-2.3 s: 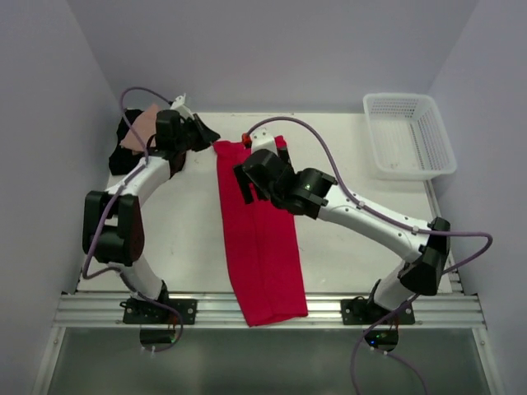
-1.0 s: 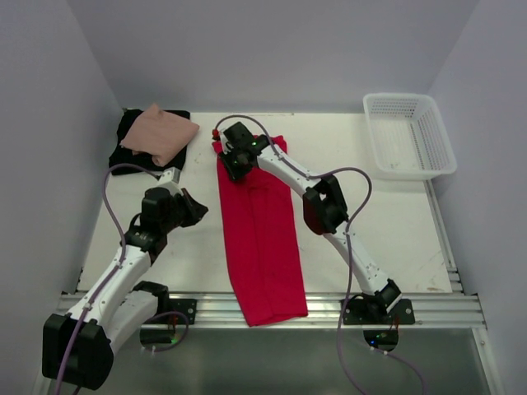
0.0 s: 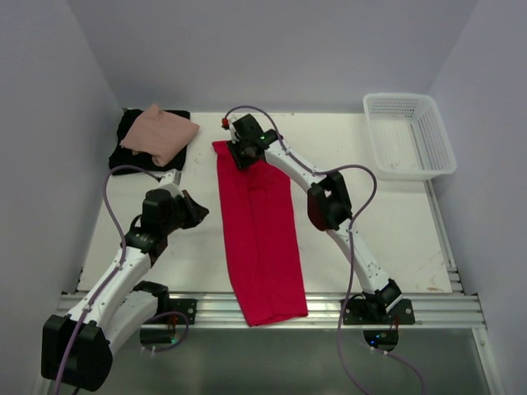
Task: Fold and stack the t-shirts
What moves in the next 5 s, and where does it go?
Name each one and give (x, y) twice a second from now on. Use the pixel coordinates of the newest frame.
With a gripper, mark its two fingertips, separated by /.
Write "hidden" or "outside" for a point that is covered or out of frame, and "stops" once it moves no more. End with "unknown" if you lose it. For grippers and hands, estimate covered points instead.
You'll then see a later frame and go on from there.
robot's right gripper: (238, 167)/(244, 164) (242, 168)/(247, 166) (239, 170)/(244, 168) (232, 174)/(237, 171) (237, 171)/(240, 169) (239, 171)/(239, 171) (244, 173)/(244, 173) (252, 169)/(252, 169) (265, 172)/(265, 172) (274, 184)/(274, 184) (277, 194)/(277, 194)

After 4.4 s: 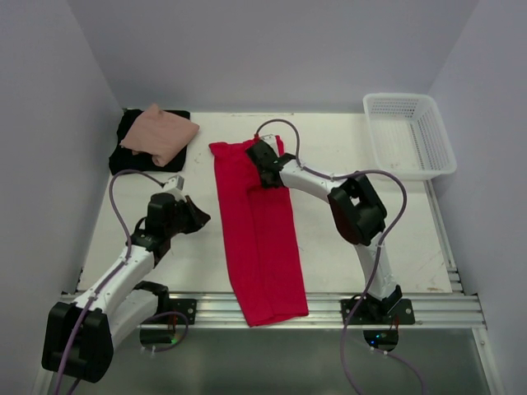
red t-shirt: (260, 229) (260, 229) (260, 229) (260, 229) (260, 229) (262, 229) (264, 227) (264, 227) (264, 225) (263, 221) (263, 218)
robot's left gripper: (209, 217)/(209, 217) (211, 212)/(211, 212) (226, 165)/(226, 165) (229, 170)/(229, 170) (229, 171)/(229, 171) (229, 172)/(229, 172) (231, 173)/(231, 173) (231, 173)/(231, 173) (230, 171)/(230, 171) (233, 166)/(233, 166) (242, 150)/(242, 150)
robot's right gripper: (273, 182)/(273, 182) (275, 191)/(275, 191) (280, 185)/(280, 185) (253, 163)/(253, 163) (241, 172)/(241, 172) (248, 170)/(248, 170) (261, 163)/(261, 163) (280, 158)/(280, 158) (298, 158)/(298, 158) (300, 181)/(300, 181) (303, 194)/(303, 194)

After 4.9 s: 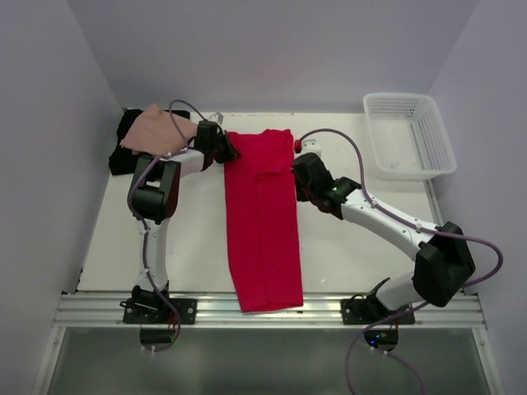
robot's left gripper: (238, 156)/(238, 156) (236, 145)/(236, 145) (231, 196)/(231, 196) (214, 241)/(217, 240) (218, 257)/(222, 256) (231, 258)/(234, 257) (233, 251)/(233, 251) (228, 252)/(239, 250) (225, 272)/(237, 269) (233, 292)/(245, 290) (230, 291)/(243, 289)
robot's right gripper: (302, 188)/(302, 188) (306, 199)/(306, 199) (288, 217)/(289, 217) (286, 240)/(286, 240) (286, 242)/(286, 242) (288, 244)/(288, 244) (289, 245)/(289, 244) (290, 245)/(290, 245) (290, 245)/(291, 245) (294, 261)/(294, 261) (287, 283)/(297, 281)

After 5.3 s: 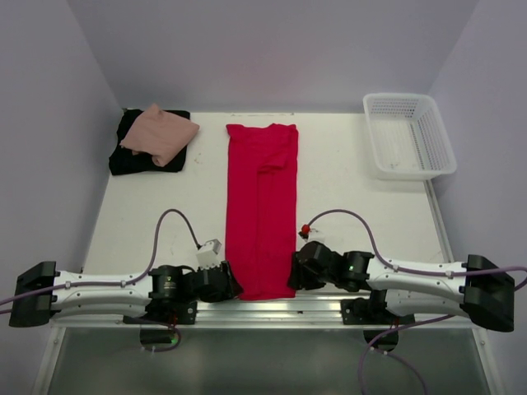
red t-shirt: (261, 211) (261, 211) (261, 211) (261, 208) (262, 201) (261, 194) (261, 188) (260, 183) (260, 180) (261, 172) (261, 172)
robot's left gripper: (229, 291)/(241, 289) (234, 290)/(245, 288) (239, 289)/(239, 289) (244, 279)/(244, 279) (238, 267)/(238, 267) (237, 249)/(237, 249) (236, 214)/(236, 214) (236, 204)/(236, 204) (236, 197)/(236, 197) (221, 142)/(247, 142) (209, 159)/(235, 158)
robot's right gripper: (288, 284)/(299, 283) (287, 294)/(294, 293) (288, 293)/(288, 293) (286, 284)/(286, 284) (292, 268)/(292, 268) (290, 254)/(290, 253) (292, 220)/(293, 220) (289, 212)/(289, 212) (287, 196)/(288, 196) (283, 165)/(309, 162) (294, 164)/(322, 163)

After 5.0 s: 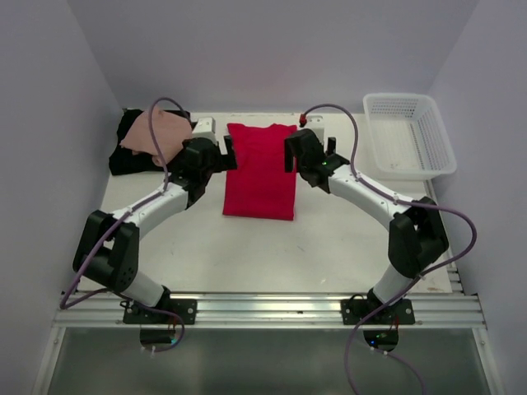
red t-shirt: (261, 172) (261, 172) (261, 172) (262, 173) (265, 181) (274, 196) (277, 201) (278, 202) (278, 202) (278, 202) (279, 209)
robot's left gripper: (208, 156)/(234, 154) (235, 201)/(235, 201) (240, 197)/(240, 197) (245, 203)/(245, 203) (233, 228)/(233, 228) (240, 242)/(240, 242) (233, 238)/(246, 240) (232, 247)/(245, 251) (239, 247)/(251, 251) (244, 245)/(254, 248) (248, 251)/(248, 251)
robot's right gripper: (294, 162)/(323, 161) (289, 197)/(289, 197) (280, 209)/(280, 208) (281, 209)/(281, 209) (288, 218)/(288, 218) (296, 234)/(296, 234) (298, 237)/(317, 236) (307, 246)/(325, 248) (305, 251)/(318, 254) (302, 246)/(304, 246) (309, 252)/(309, 252)

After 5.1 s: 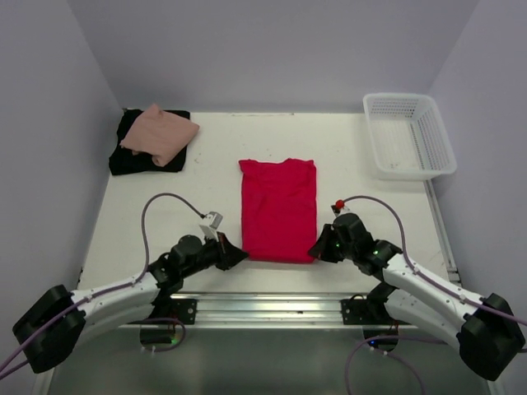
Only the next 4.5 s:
red t-shirt: (279, 211) (275, 209) (273, 199) (274, 189) (277, 160) (280, 149) (280, 149) (280, 152) (281, 171) (280, 212)
robot's left gripper: (247, 253)/(247, 253) (244, 245)/(244, 245) (235, 210)/(235, 210) (244, 182)/(244, 182) (241, 144)/(250, 144) (217, 129)/(239, 124) (244, 138)/(244, 138) (259, 154)/(259, 154) (259, 186)/(259, 186) (257, 233)/(257, 233)
robot's right gripper: (310, 253)/(310, 253) (308, 238)/(309, 238) (298, 204)/(299, 204) (294, 181)/(294, 181) (300, 144)/(301, 144) (298, 146)/(323, 147) (296, 143)/(296, 143) (286, 158)/(286, 158) (288, 179)/(289, 179) (287, 224)/(287, 224)

